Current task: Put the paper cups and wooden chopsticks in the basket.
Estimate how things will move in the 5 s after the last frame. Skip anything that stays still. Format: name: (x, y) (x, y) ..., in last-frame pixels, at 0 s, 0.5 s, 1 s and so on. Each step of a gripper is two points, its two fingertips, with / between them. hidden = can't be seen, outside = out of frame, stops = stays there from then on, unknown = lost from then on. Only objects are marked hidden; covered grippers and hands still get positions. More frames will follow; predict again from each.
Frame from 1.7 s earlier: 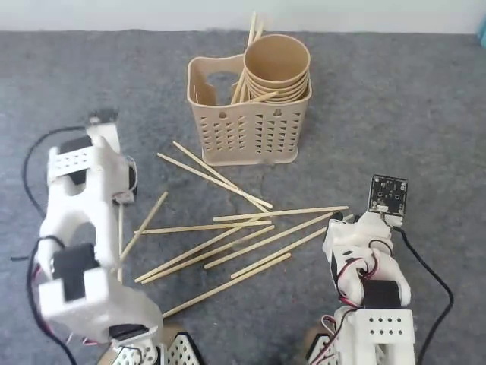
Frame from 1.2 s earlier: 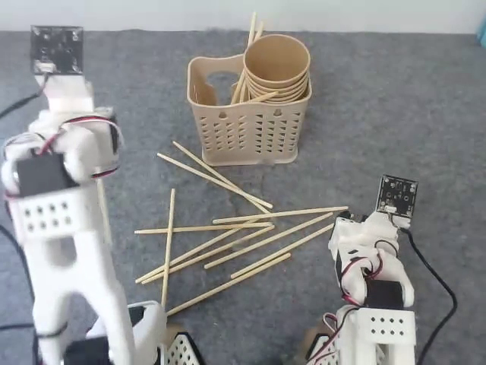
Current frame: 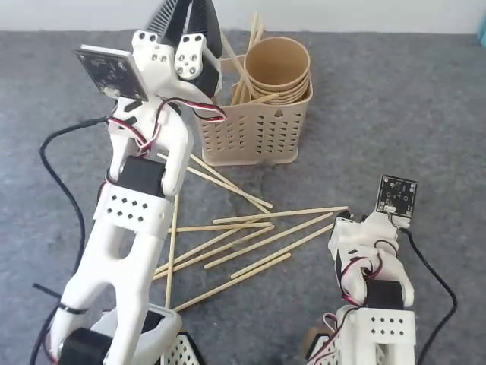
wooden chopstick: (225, 43) (209, 50) (196, 53) (198, 104) (194, 162) (178, 171) (179, 171) (179, 172) (165, 189) (134, 166) (41, 181)
wooden chopstick: (172, 252) (172, 252) (172, 252) (172, 252) (172, 252) (172, 252) (172, 252) (172, 252) (166, 261) (162, 268) (162, 269)
left gripper: (190, 0)/(199, 0) (176, 0)/(184, 0) (172, 6)/(197, 4) (177, 19)/(221, 15) (154, 63)/(198, 55) (117, 136)/(154, 122) (118, 164)/(147, 148) (126, 164)/(147, 149) (131, 167)/(141, 161) (99, 134)/(107, 130) outside
right gripper: (342, 214)/(355, 217) (342, 214)/(355, 217) (342, 214)/(355, 217) (342, 214)/(355, 217) (342, 214)/(355, 217) (342, 214)/(355, 217) (342, 214)/(355, 217) (342, 214)/(355, 217) (341, 216)/(355, 218) (309, 235)/(321, 229) (265, 247)/(276, 234)

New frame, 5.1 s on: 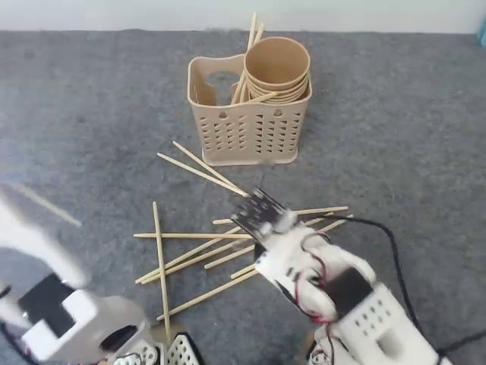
wooden chopstick: (19, 187) (1, 237) (0, 246) (0, 244) (0, 223) (19, 118) (29, 76) (31, 74) (34, 64) (117, 15) (184, 38)
wooden chopstick: (162, 269) (162, 269) (162, 269) (159, 272) (147, 277) (139, 278) (137, 279) (137, 279) (137, 279) (137, 279) hidden
wooden chopstick: (203, 236) (202, 236) (201, 237) (198, 221) (180, 116) (227, 59) (248, 40) (248, 60) (244, 99) (243, 107) (243, 107)
left gripper: outside outside outside outside outside (0, 49)/(0, 48) (0, 48)/(0, 47) (0, 45)/(0, 44) (0, 35)/(0, 35) (72, 7)/(79, 7) (162, 4)/(171, 3)
right gripper: (257, 249)/(267, 235) (208, 247)/(217, 230) (191, 243)/(196, 231) (190, 222)/(195, 216) (185, 126)/(192, 120) (224, 53)/(236, 50) (242, 27)/(254, 27) (248, 39)/(258, 39) (260, 60)/(268, 58) (301, 139)/(308, 138) (310, 167)/(316, 166)

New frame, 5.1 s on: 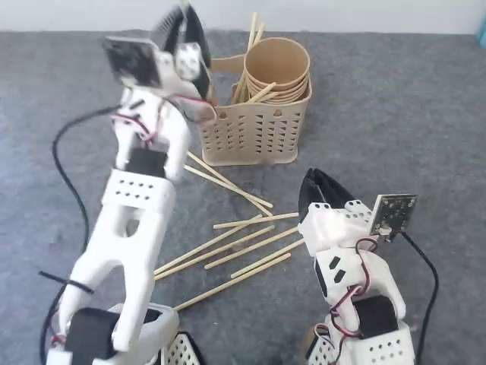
wooden chopstick: (195, 47) (204, 87) (209, 115) stops
wooden chopstick: (215, 180) (215, 180) (215, 180) (215, 180) (215, 180) (210, 186) (197, 201) (183, 200) (147, 143) (122, 66) (187, 38)
wooden chopstick: (222, 178) (222, 178) (222, 178) (222, 178) (222, 178) (215, 184) (199, 199) (187, 202) (182, 200) stops
left gripper: (180, 5)/(189, 4) (168, 25)/(196, 23) (134, 85)/(161, 80) (131, 133)/(150, 123) (152, 151)/(170, 137) (163, 165)/(178, 151) (159, 174)/(169, 166) (148, 170)/(155, 165) (107, 101)/(114, 96) (78, 13)/(88, 10) (163, 0)/(173, 0)

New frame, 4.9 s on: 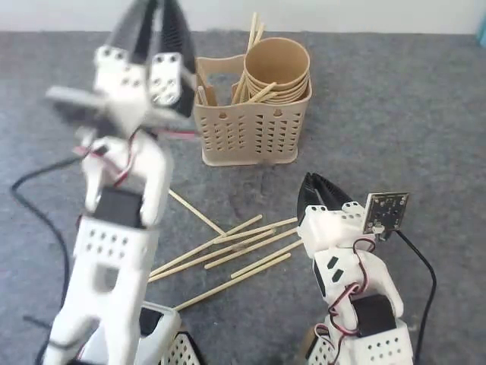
wooden chopstick: (181, 36) (213, 42) (214, 95) (215, 116) (215, 116) (215, 116) (215, 116) (215, 116) hidden hidden hidden
wooden chopstick: (181, 200) (181, 200) (181, 200) (181, 200) (181, 200) (181, 200) (178, 198) (168, 179) (183, 117) (197, 95) (211, 82)
left gripper: (155, 0)/(165, 0) (194, 0)/(207, 0) (128, 31)/(172, 26) (48, 121)/(93, 109) (4, 227)/(37, 209) (12, 247)/(42, 229) (23, 256)/(50, 238) stops
right gripper: (308, 173)/(314, 173) (308, 173)/(314, 173) (300, 181)/(307, 180) (269, 208)/(276, 205) (224, 230)/(234, 222) (192, 217)/(203, 207) (174, 203)/(181, 195) (164, 178)/(170, 173) (150, 80)/(160, 73) (166, 57)/(179, 49) (190, 53)/(204, 44)

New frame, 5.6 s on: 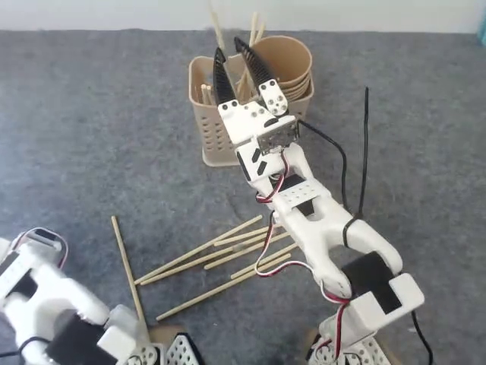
wooden chopstick: (132, 281) (131, 280) (131, 280) (130, 280) (111, 247) (80, 151) (112, 76) (188, 33) (200, 72) (213, 111) (213, 111)
wooden chopstick: (227, 67) (231, 81) (236, 94) (240, 108) stops
left gripper: (22, 256)/(49, 237) (50, 252)/(73, 236) (77, 248)/(98, 235) (105, 243)/(123, 234) (94, 212)/(101, 209) (62, 129)/(71, 125) (95, 61)/(106, 58) (173, 21)/(183, 18) (121, 58)/(160, 51) (69, 96)/(137, 83) (33, 206)/(84, 178)
right gripper: (219, 48)/(235, 37) (256, 76)/(271, 68) (293, 104)/(307, 99) (330, 132)/(342, 129) (319, 181)/(331, 180) (313, 207)/(325, 206) (314, 208)/(326, 208) (314, 208)/(326, 208) (306, 219)/(321, 218) (298, 229)/(317, 229) (277, 250)/(292, 239)

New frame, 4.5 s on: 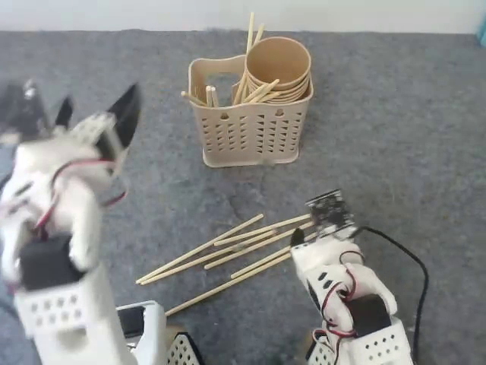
wooden chopstick: (279, 224) (279, 224) (279, 224) (278, 220) (276, 214) hidden hidden hidden (243, 210) stops
wooden chopstick: (199, 249) (199, 249) (199, 249) (199, 248) (199, 225) (200, 169) (201, 114) (214, 70) (245, 42) (220, 39) (208, 42)
wooden chopstick: (208, 256) (208, 256) (208, 256) (206, 254) (204, 229) (206, 175) (208, 120) (219, 75) (243, 44) (218, 41) (207, 44)
left gripper: (69, 96)/(137, 83) (33, 206)/(84, 178) (9, 224)/(54, 195) (4, 229)/(43, 204) (4, 229)/(45, 205) (4, 229)/(44, 204) (4, 228)/(44, 204) (4, 228)/(45, 203) (6, 227)/(48, 202) (11, 226)/(54, 201) (14, 225)/(58, 199)
right gripper: (298, 229)/(317, 229) (277, 250)/(292, 239) (238, 255)/(249, 238) (220, 250)/(225, 233) (218, 230)/(220, 218) (221, 186)/(227, 177) (224, 142)/(233, 135) (231, 102)/(242, 97) (242, 65)/(254, 62) (216, 50)/(228, 46) (205, 44)/(218, 37)

